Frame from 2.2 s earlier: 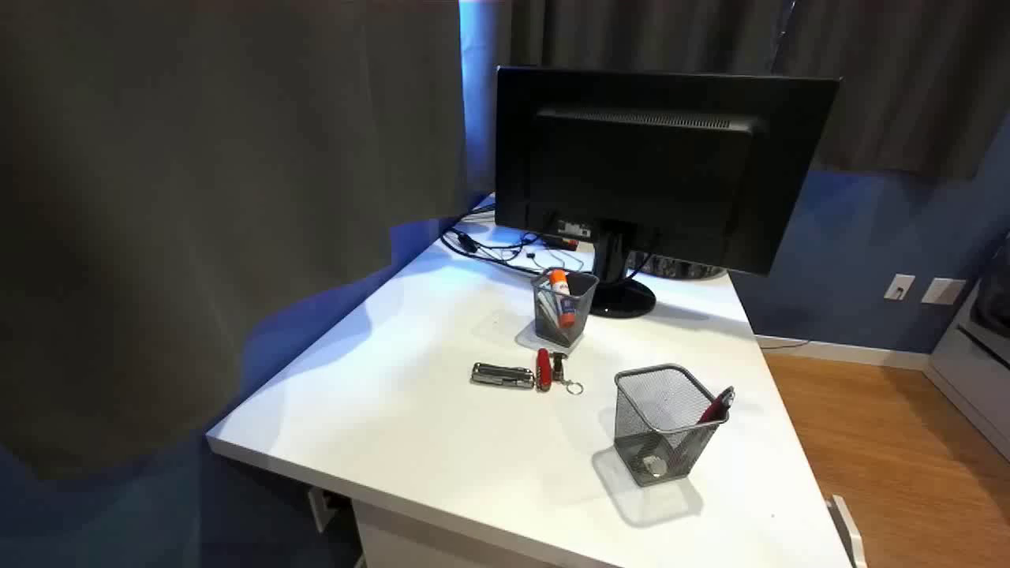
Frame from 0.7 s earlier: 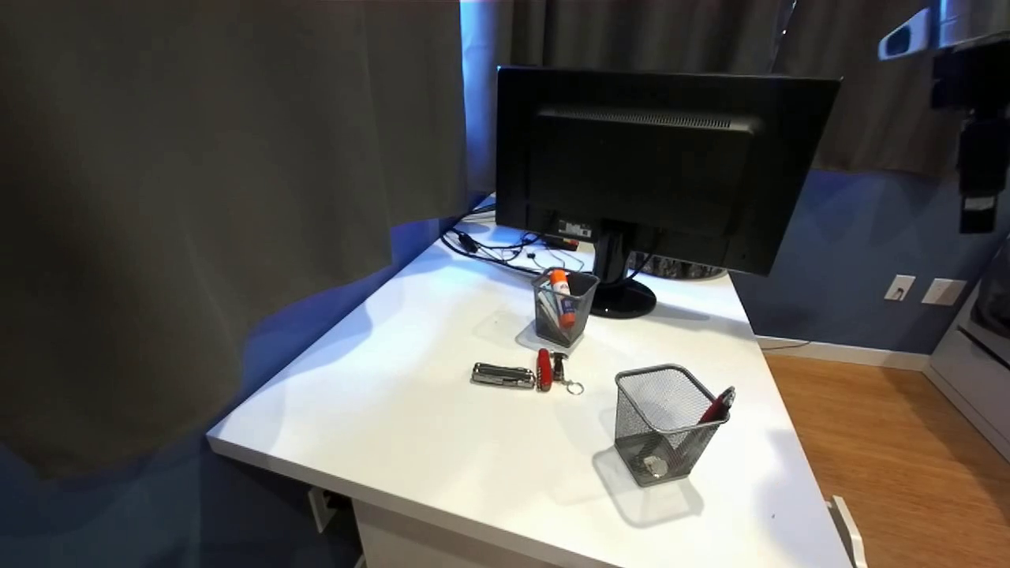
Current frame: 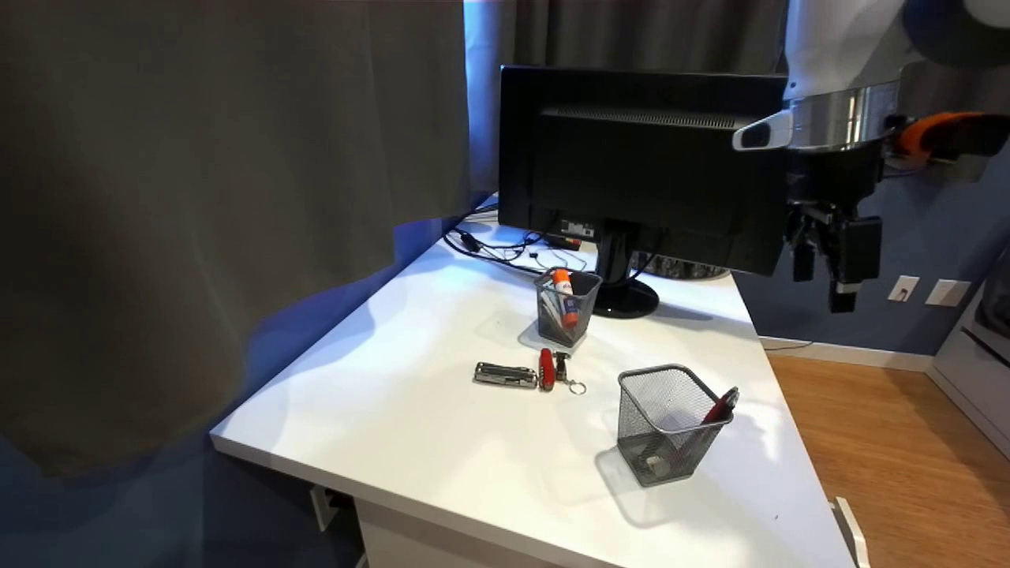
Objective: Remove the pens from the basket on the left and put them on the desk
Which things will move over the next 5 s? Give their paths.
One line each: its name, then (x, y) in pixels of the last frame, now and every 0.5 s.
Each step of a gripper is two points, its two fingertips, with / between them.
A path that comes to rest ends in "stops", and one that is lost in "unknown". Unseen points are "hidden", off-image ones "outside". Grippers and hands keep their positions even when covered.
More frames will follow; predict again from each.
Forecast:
gripper: (809, 281)/(844, 311) (805, 285)/(840, 314) (764, 296)/(818, 327) (749, 340)/(837, 380) (747, 357)/(844, 399) (734, 367)/(828, 408) (716, 370)/(802, 410) (706, 383)/(772, 417) (710, 386)/(766, 415) (709, 386)/(760, 412) (718, 395)/(748, 411)

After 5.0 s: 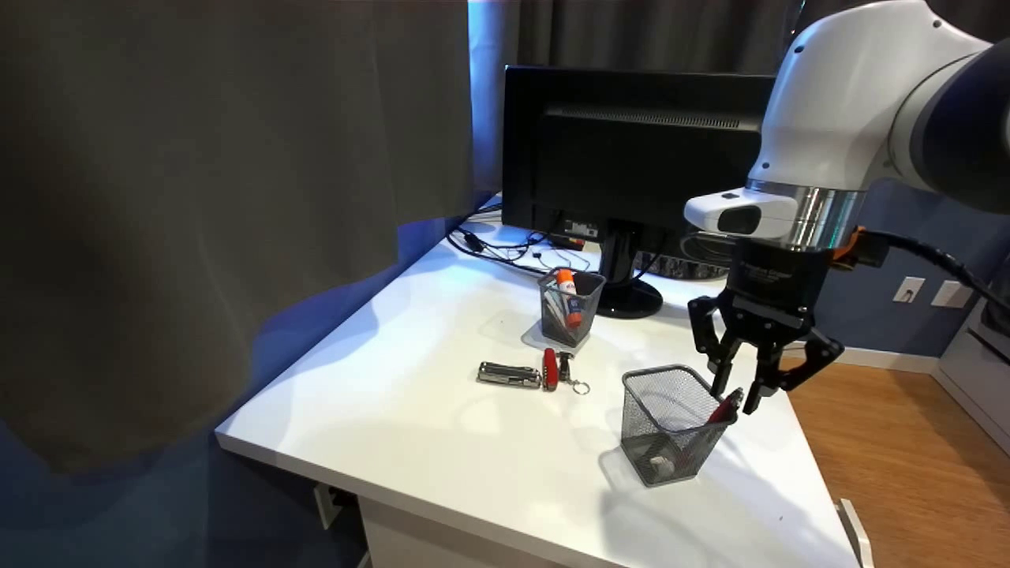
black pen: (701, 432) (710, 437) (713, 443) (714, 444) (716, 445) (716, 445) (716, 445) (716, 445) (716, 445) (716, 443) (710, 435)
gripper: (718, 395)/(748, 411) (725, 401)/(739, 407) (723, 397)/(733, 402) (714, 393)/(743, 408) (709, 391)/(750, 411) (699, 360)/(777, 400) (725, 372)/(795, 414) (713, 368)/(767, 410) (708, 374)/(759, 417) (708, 371)/(755, 414) (702, 365)/(748, 408)

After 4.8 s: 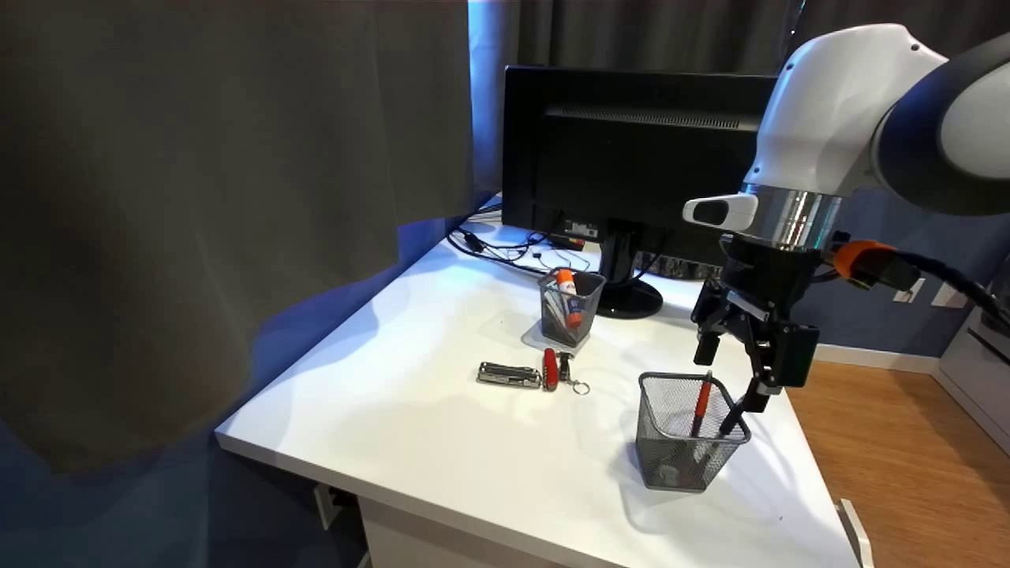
red pen: (694, 428) (691, 425) (691, 424) (691, 424) (691, 425) (691, 426) (692, 427) (694, 429) (687, 425) (679, 421) (680, 410)
black pen: (715, 440) (702, 428) (701, 428) (701, 428) (701, 428) (701, 428) (701, 429) (702, 430) (694, 427) (686, 423) (686, 412)
gripper: (704, 367)/(750, 410) (702, 364)/(748, 408) (705, 369)/(744, 406) (707, 374)/(738, 404) (706, 374)/(733, 400) (704, 373)/(727, 396) (703, 376)/(718, 391) (705, 379)/(714, 388) (707, 381)/(712, 386) (707, 379)/(711, 384) (708, 366)/(712, 371)

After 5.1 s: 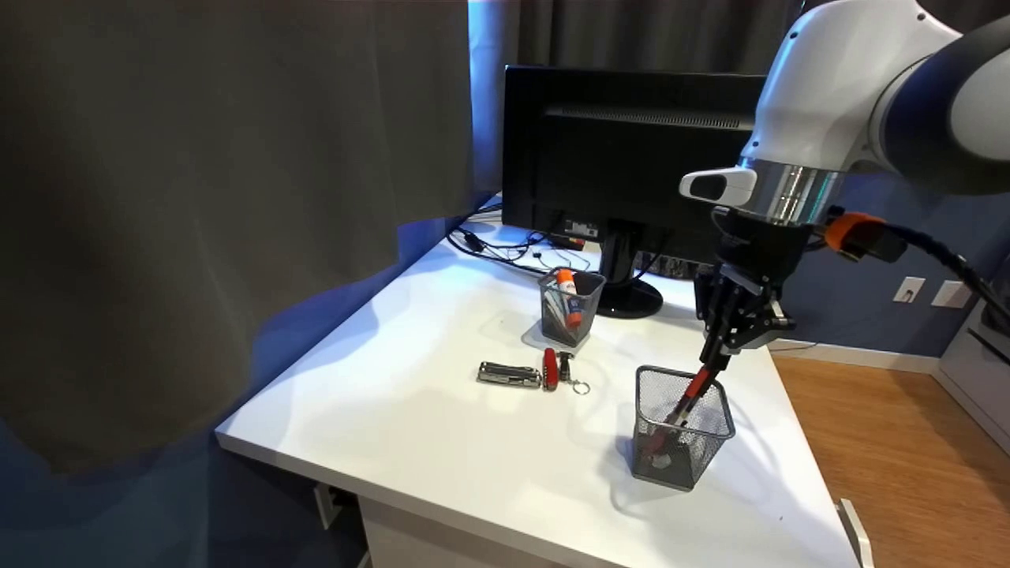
red pen: (680, 409) (710, 376) (715, 355) (710, 331) (704, 306) (691, 315) (675, 344) (682, 367) (682, 378) stops
black pen: (686, 410) (717, 377) (721, 357) (716, 332) (711, 308) (696, 317) (680, 347) (687, 370) (691, 390) stops
gripper: (709, 364)/(714, 369) (737, 334)/(743, 338) (743, 306)/(749, 310) (747, 280)/(752, 284) (748, 261)/(752, 265) (736, 281)/(739, 285) (710, 323)/(712, 328) (721, 348)/(722, 352) (726, 358)/(728, 369) (735, 351)/(742, 381) (780, 304)/(797, 341)

